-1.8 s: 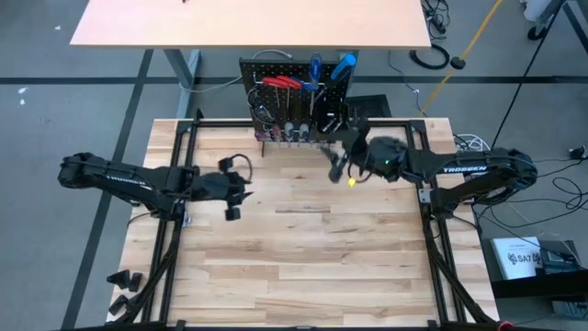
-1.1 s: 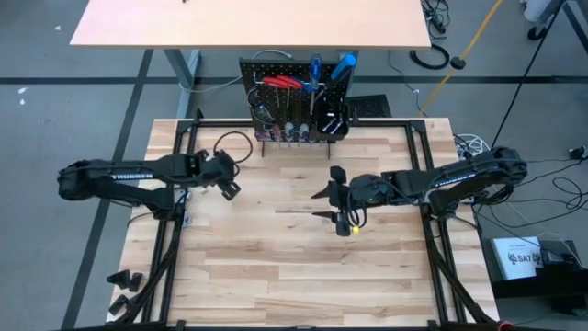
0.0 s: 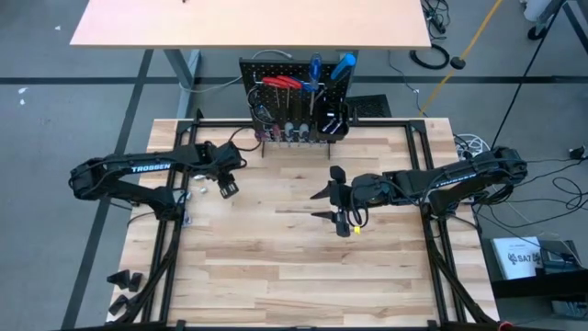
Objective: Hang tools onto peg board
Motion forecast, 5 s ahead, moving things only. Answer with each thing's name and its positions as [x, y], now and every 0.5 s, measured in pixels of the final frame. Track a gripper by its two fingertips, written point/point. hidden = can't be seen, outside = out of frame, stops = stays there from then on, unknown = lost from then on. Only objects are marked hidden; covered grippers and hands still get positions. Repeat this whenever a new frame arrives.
silver bolt: [199, 177] [199, 177] [199, 177] [202, 177] [208, 178] [215, 179] [230, 189] [259, 210] [276, 225] [280, 229] [285, 232]
robot's left gripper: [227, 171]/[231, 178] [212, 162]/[219, 166] [201, 174]/[207, 178] [201, 175]/[207, 179] [205, 178]/[211, 182] [209, 180]/[210, 181] [244, 178]/[245, 179] [278, 208]/[278, 210] [275, 227]/[274, 229] [285, 226]/[284, 229] [286, 233]/[285, 235]

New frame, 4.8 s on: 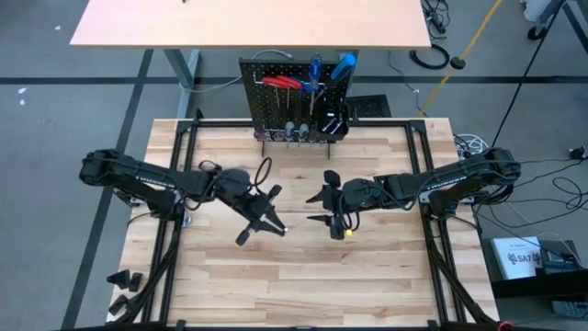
silver bolt: [285, 231] [285, 233] [286, 234] [291, 237] [296, 240] [296, 243] [294, 241] [297, 236] [296, 236] [295, 235] [303, 211]
robot's left gripper: [286, 231]/[285, 234] [286, 233]/[284, 236] [287, 232]/[285, 235] [292, 237]/[291, 240] [296, 239]/[295, 242] [297, 240]/[296, 242] [294, 240]/[293, 243] [298, 234]/[296, 237] [298, 234]/[297, 237] [300, 229]/[297, 237] [291, 208]/[288, 218]
robot's right gripper: [307, 217]/[307, 203] [301, 221]/[300, 207] [300, 220]/[299, 206] [295, 220]/[295, 206] [296, 236]/[292, 221] [297, 242]/[293, 226] [302, 248]/[296, 232] [296, 246]/[292, 233] [294, 240]/[293, 237] [293, 236]/[293, 234] [302, 220]/[301, 218]

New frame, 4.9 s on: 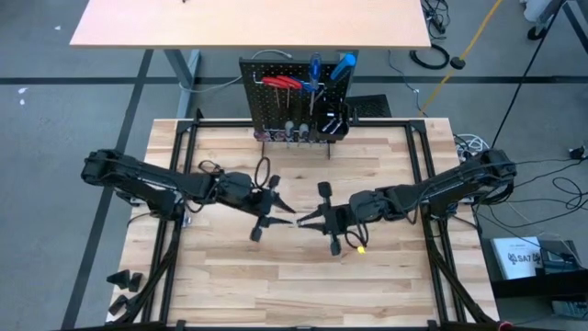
silver bolt: [299, 223] [321, 159] [328, 131] [329, 117] stops
robot's left gripper: [296, 214]/[293, 224] [270, 180]/[271, 190] [272, 182]/[274, 191] [273, 182]/[274, 192] [272, 182]/[274, 192] [256, 185]/[258, 193] [216, 180]/[223, 185] [211, 176]/[219, 180] [214, 173]/[221, 177] [195, 191]/[203, 195] [201, 190]/[208, 194]
robot's right gripper: [298, 225]/[298, 223] [320, 159]/[321, 157] [326, 123]/[328, 121] [326, 119]/[328, 118] [324, 123]/[331, 116] [321, 136]/[327, 128] [317, 196]/[318, 186] [318, 201]/[318, 190] stops

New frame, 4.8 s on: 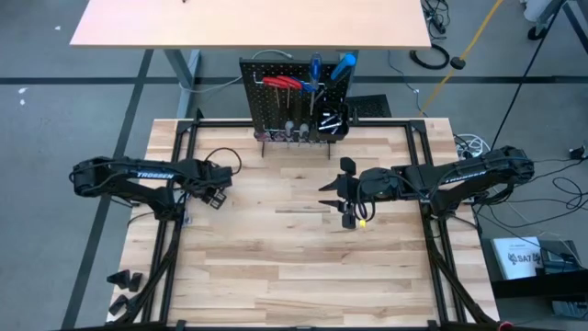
silver nut: hidden hidden hidden hidden [266, 222] [274, 230] [284, 236] [291, 242] [303, 227] [300, 239] [300, 241]
robot's left gripper: [199, 190]/[206, 195] [204, 189]/[211, 194] [208, 192]/[210, 194] [214, 198]/[216, 200] [252, 216]/[253, 218] [275, 229]/[273, 233] [286, 236]/[285, 240] [295, 238]/[293, 242] [305, 224]/[304, 228] [303, 236]/[301, 240] [301, 239]/[299, 243]
robot's right gripper: [319, 201]/[319, 191] [319, 201]/[319, 191] [319, 201]/[319, 191] [319, 201]/[319, 191] [317, 201]/[318, 191] [310, 205]/[310, 196] [304, 214]/[303, 204] [312, 248]/[306, 238] [309, 247]/[304, 235] [300, 252]/[296, 241] [298, 244]/[294, 234]

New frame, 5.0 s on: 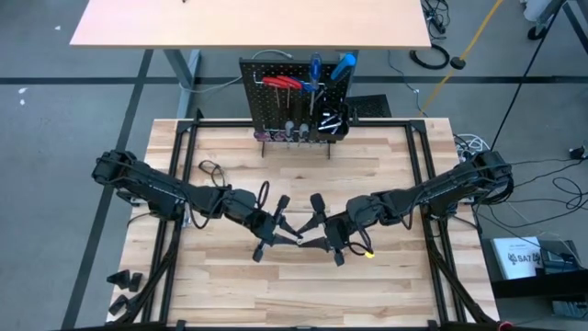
silver nut: [300, 241] [298, 235] [297, 233] [298, 235] [300, 234] [300, 235] [309, 199] [317, 162] [324, 127] [326, 115] [326, 115]
robot's left gripper: [301, 239]/[299, 243] [303, 229]/[301, 233] [299, 231]/[297, 235] [300, 231]/[299, 235] [303, 229]/[302, 233] [303, 230]/[301, 234] [301, 208]/[298, 221] [268, 181]/[270, 193] [263, 179]/[265, 191] [263, 179]/[265, 191] [233, 203]/[239, 212]
robot's right gripper: [298, 244]/[294, 234] [298, 243]/[295, 233] [301, 242]/[297, 231] [300, 240]/[297, 232] [299, 239]/[297, 232] [299, 237]/[297, 234] [301, 224]/[301, 220] [321, 148]/[323, 145] [324, 121]/[326, 119] [320, 122]/[332, 112] [313, 176]/[314, 159]

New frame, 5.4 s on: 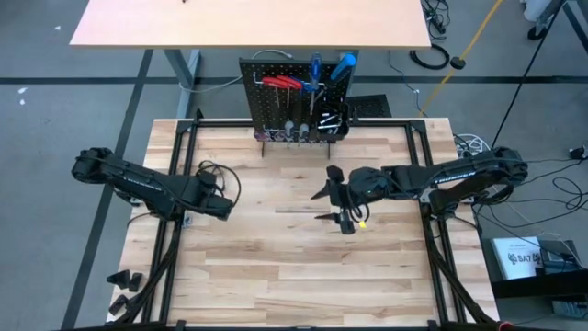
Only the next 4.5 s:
robot's left gripper: [200, 195]/[210, 199] [200, 196]/[210, 200] [201, 192]/[210, 198] [195, 189]/[203, 193] [191, 193]/[198, 198] [188, 194]/[195, 198] [193, 199]/[200, 203] [195, 198]/[203, 202] [199, 211]/[205, 215] [193, 218]/[199, 223]
robot's right gripper: [315, 217]/[312, 200] [309, 209]/[306, 190] stops

